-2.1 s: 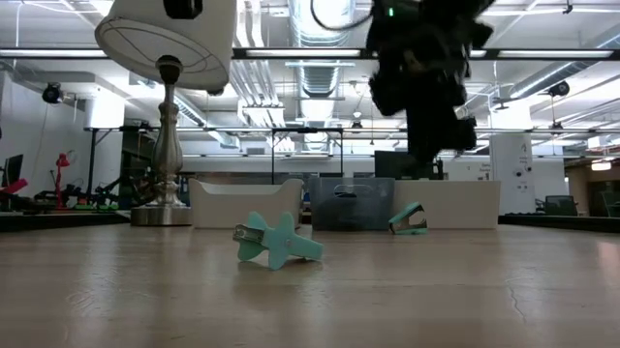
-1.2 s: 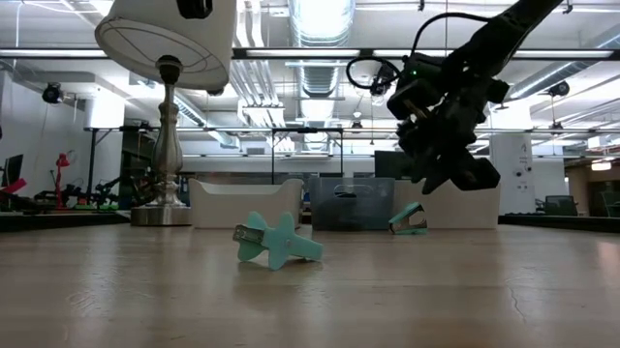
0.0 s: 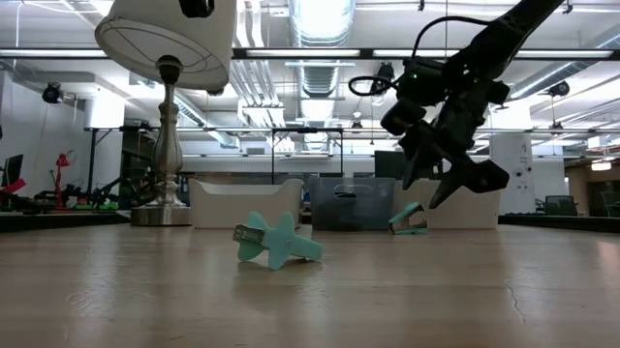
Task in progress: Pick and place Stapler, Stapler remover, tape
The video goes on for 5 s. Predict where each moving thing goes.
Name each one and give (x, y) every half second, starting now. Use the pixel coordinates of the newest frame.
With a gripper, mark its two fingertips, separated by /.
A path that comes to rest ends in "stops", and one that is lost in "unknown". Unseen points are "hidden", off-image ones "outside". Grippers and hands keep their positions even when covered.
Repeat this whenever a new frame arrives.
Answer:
small teal stapler: (408, 219) (408, 219) (407, 219) (405, 219) (391, 205) (332, 144) (268, 142) (260, 166) (271, 178) hidden hidden
robot's right gripper: (406, 191)/(430, 207) (403, 200)/(424, 216) (399, 208)/(414, 220) (403, 211)/(407, 214) (406, 205)/(406, 205) (339, 136)/(339, 136) (263, 136)/(263, 136) (256, 154)/(256, 154) (269, 170)/(269, 171) (260, 131)/(269, 145) (287, 100)/(288, 118)

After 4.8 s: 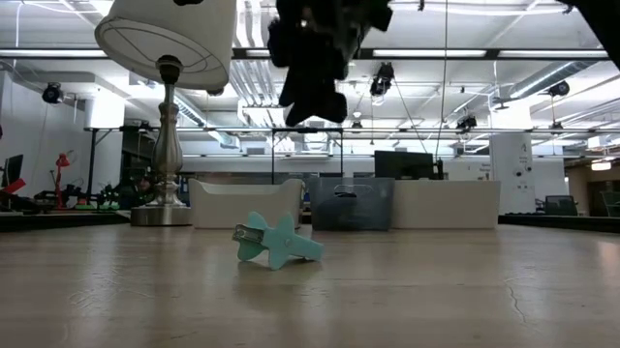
teal winged staple remover: (277, 242) (277, 242) (277, 242) (276, 242) (273, 242) (263, 243) (246, 243) (217, 203) (221, 161) (241, 144) (262, 170)
robot's right gripper: (282, 106)/(288, 122) (253, 107)/(255, 126) (252, 165)/(253, 181) (258, 191)/(259, 203) (248, 230)/(251, 240) (240, 223)/(243, 230) (248, 230)/(249, 232) (213, 184)/(214, 185) (223, 150)/(224, 151) (249, 138)/(250, 139) (279, 173)/(279, 173)

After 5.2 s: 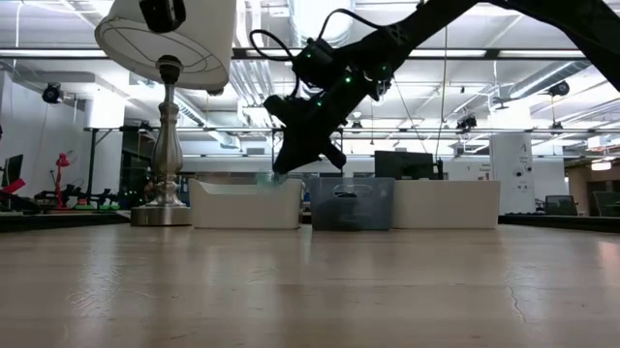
robot's left gripper: outside outside outside (208, 15)/(208, 12) (176, 36)/(175, 34) (157, 57)/(156, 55) (156, 93)/(155, 92) stops
robot's right gripper: (276, 171)/(278, 172) (269, 133)/(273, 137) (319, 45)/(319, 45) (397, 62)/(397, 62) (457, 54)/(457, 54) (484, 77)/(484, 78) (486, 89)/(486, 89) stops

